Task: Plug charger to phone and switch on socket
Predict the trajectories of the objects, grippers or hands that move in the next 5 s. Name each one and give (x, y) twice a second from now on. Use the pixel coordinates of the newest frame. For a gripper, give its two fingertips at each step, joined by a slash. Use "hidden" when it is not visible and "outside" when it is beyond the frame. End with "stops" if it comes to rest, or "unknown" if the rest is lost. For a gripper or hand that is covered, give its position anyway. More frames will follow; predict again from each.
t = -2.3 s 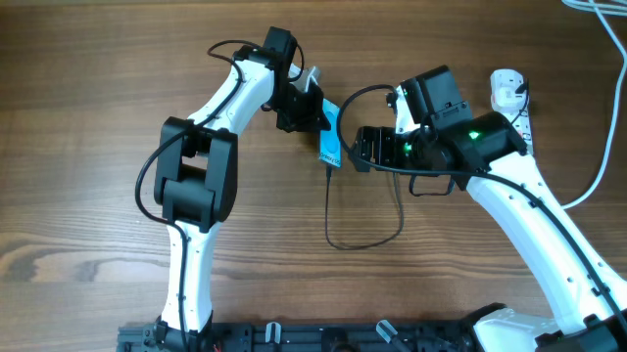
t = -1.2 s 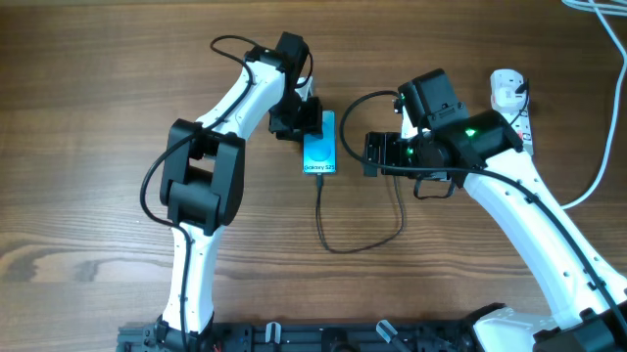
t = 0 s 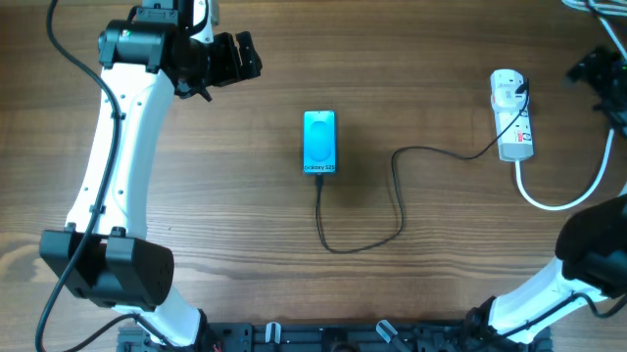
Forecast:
robot's right gripper: (572, 82)/(611, 121) (556, 104)/(585, 142) (527, 114)/(556, 149) (528, 112)/(557, 146) (527, 113)/(555, 147) (525, 111)/(554, 145) (525, 111)/(554, 145) (523, 113)/(552, 146) (536, 119)/(568, 159) (480, 155)/(523, 188) (472, 147)/(504, 190)

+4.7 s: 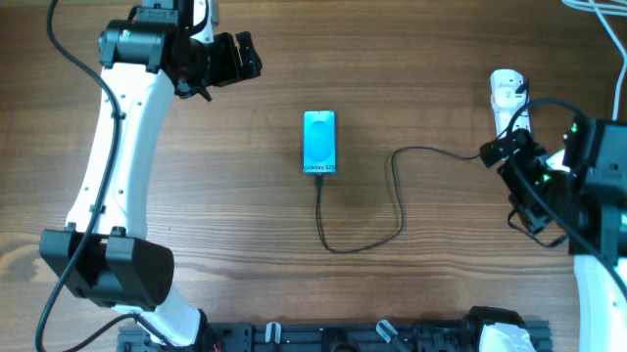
robot's left gripper: (212, 79)/(260, 65) (212, 79)/(260, 65) (212, 79)/(260, 65) (212, 79)/(260, 65) (212, 79)/(260, 65) (212, 79)/(260, 65) (212, 79)/(260, 65) (212, 79)/(260, 65) (212, 79)/(260, 65) (166, 119)/(224, 107) (151, 192)/(207, 183)
robot's right gripper: (484, 148)/(514, 193) (458, 128)/(503, 150) (454, 168)/(507, 162) (448, 178)/(504, 169) (446, 182)/(500, 176) stops

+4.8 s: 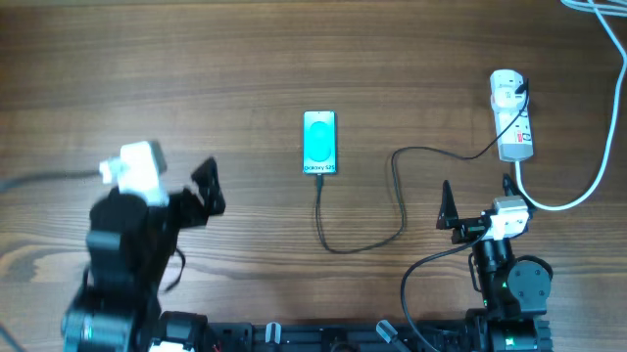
robot's left gripper: (156, 170)/(212, 161) (144, 204)/(198, 193) (147, 190)/(199, 182) (148, 183)/(200, 178) (157, 186)/(208, 183) (145, 191)/(199, 184) stops

